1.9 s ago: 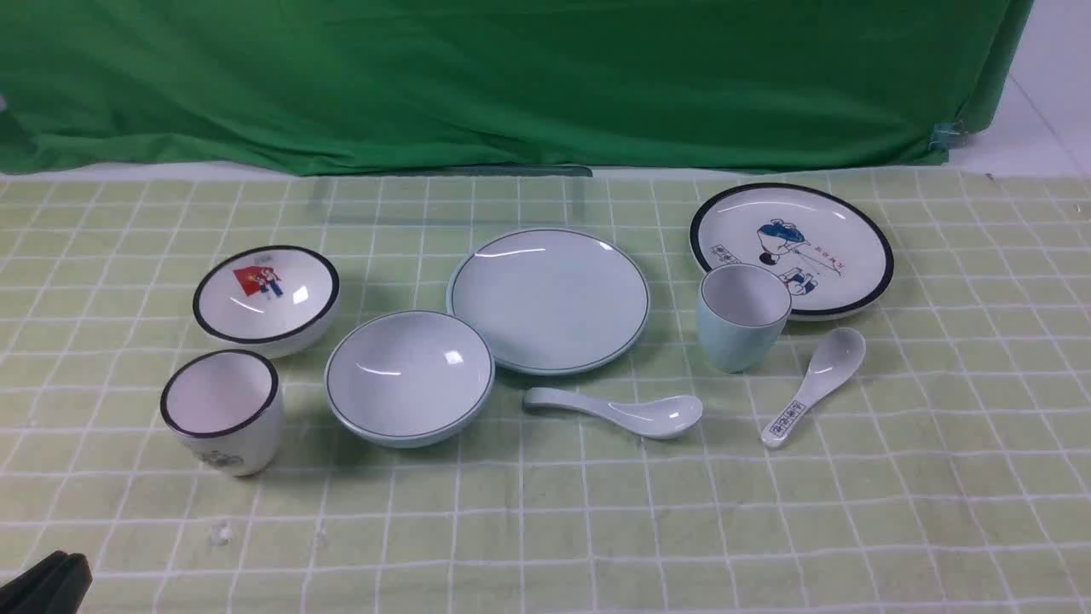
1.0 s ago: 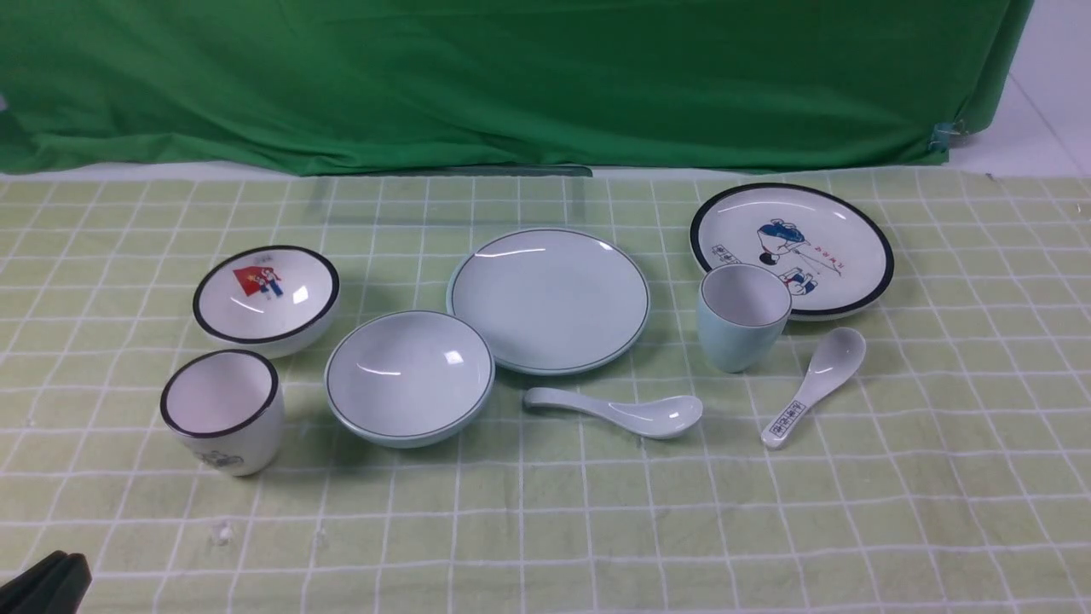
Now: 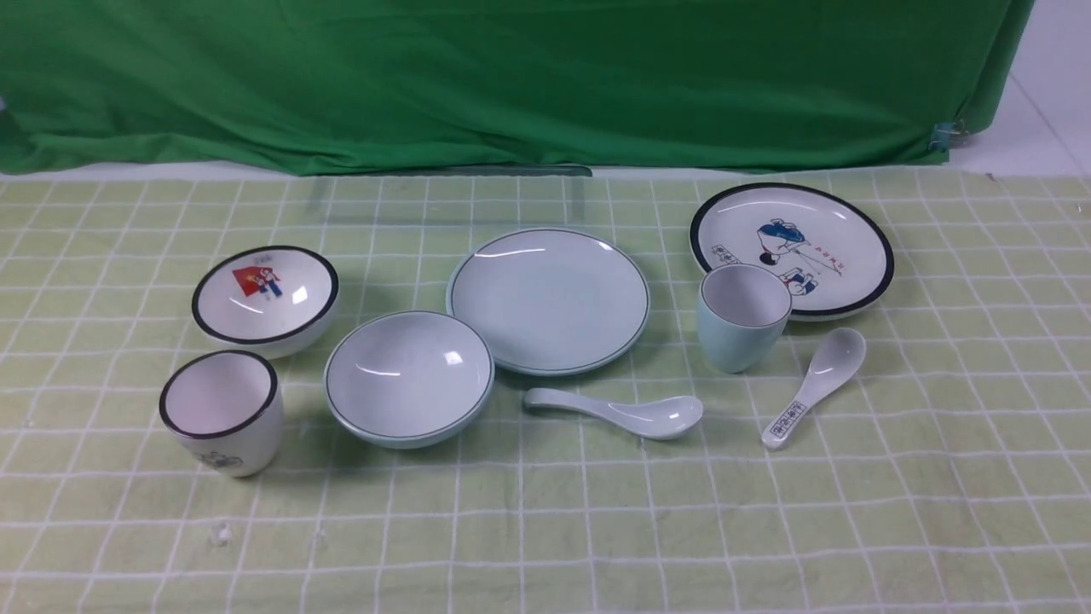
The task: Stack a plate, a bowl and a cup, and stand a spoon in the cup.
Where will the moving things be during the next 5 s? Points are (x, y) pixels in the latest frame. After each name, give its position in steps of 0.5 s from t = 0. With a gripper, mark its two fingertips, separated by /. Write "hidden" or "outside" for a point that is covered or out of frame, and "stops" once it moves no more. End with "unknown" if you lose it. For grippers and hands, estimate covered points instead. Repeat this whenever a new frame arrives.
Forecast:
pale blue bowl: (409, 379) (409, 379) (409, 379) (419, 379) (462, 331) (540, 290) stops
pale blue cup: (743, 317) (743, 317) (743, 317) (743, 317) (743, 317) (743, 317) (743, 317) (692, 227) (557, 272) (547, 273) (547, 273)
robot's left gripper: outside (12, 93)/(13, 93) (303, 288)/(308, 290) (347, 359)/(387, 371) (420, 250)/(423, 251) (480, 269)/(485, 270) (433, 162)/(482, 175) (242, 86)/(244, 87) (209, 367)/(209, 367) (216, 359)/(216, 359) (225, 358)/(225, 358)
robot's right gripper: outside outside (1013, 546)/(1014, 545) (927, 477)/(929, 475) (914, 461)/(915, 460) (826, 359)/(856, 347) (751, 281)/(785, 274) (711, 224)/(719, 221) (579, 264)/(587, 260) (573, 202)/(617, 174) (574, 415)/(600, 376)

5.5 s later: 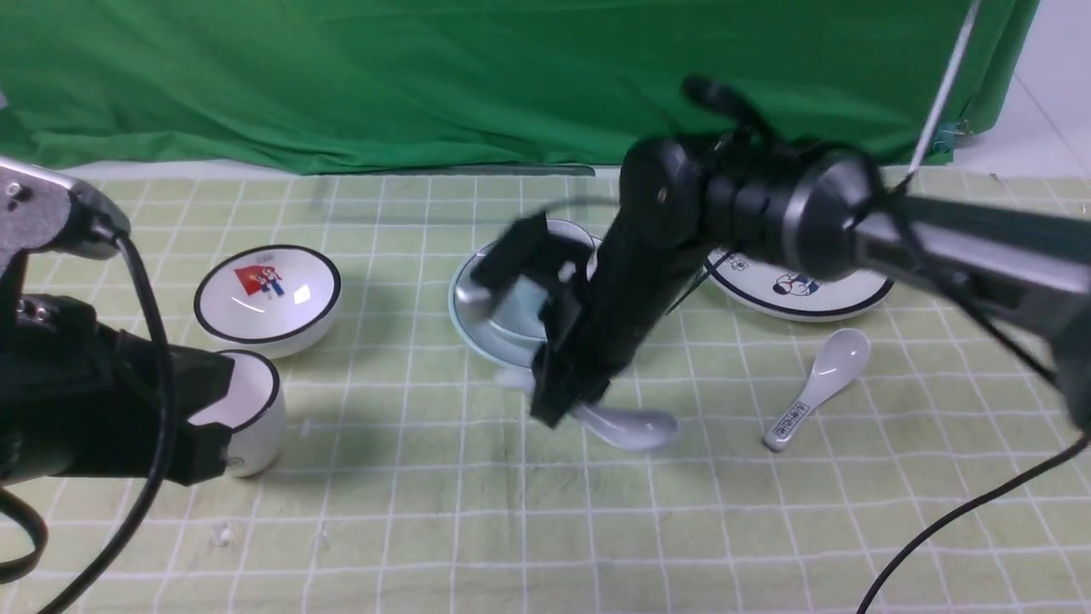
plain pale blue spoon: (592, 411) (533, 233) (521, 216) (520, 230) stops
robot's left gripper: (226, 358)/(227, 358) (233, 358)/(234, 358) (232, 352)/(233, 353) (221, 310)/(222, 310) (212, 310)/(214, 310) (211, 303)/(212, 303) (211, 297)/(213, 298) (209, 285)/(210, 285) (209, 285)/(211, 285) outside/(2, 330) (34, 551)/(36, 551)
robot's right gripper: (540, 411)/(549, 396) (483, 132)/(500, 121) (476, 159)/(508, 138) (866, 100)/(868, 98) (974, 542)/(976, 540) (1006, 518)/(1009, 516) outside outside outside stops

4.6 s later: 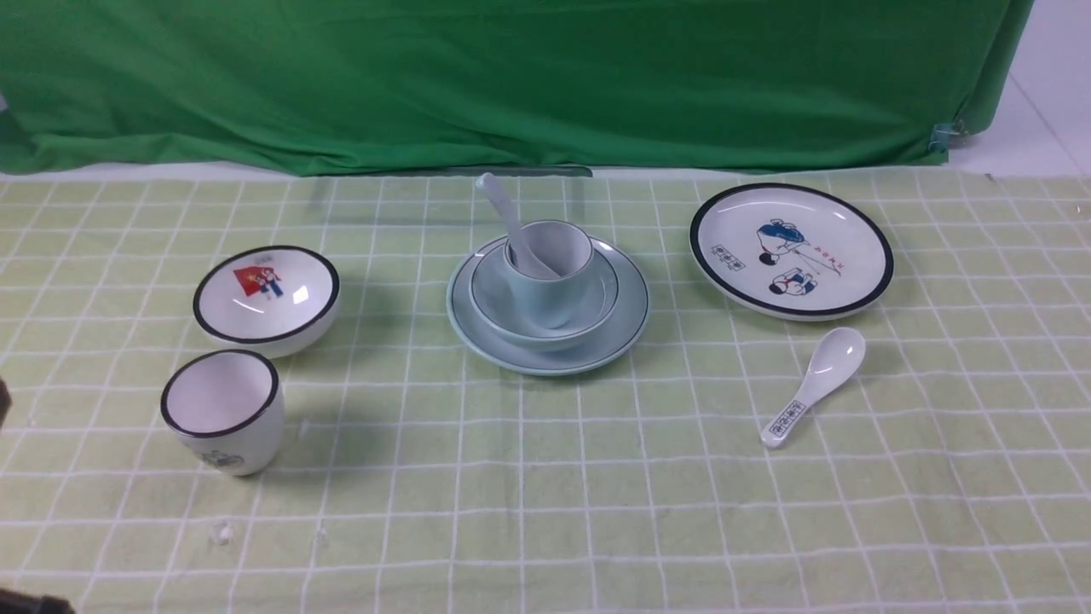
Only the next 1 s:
robot's left gripper: outside (37, 561)/(39, 561) (38, 562)/(40, 562)

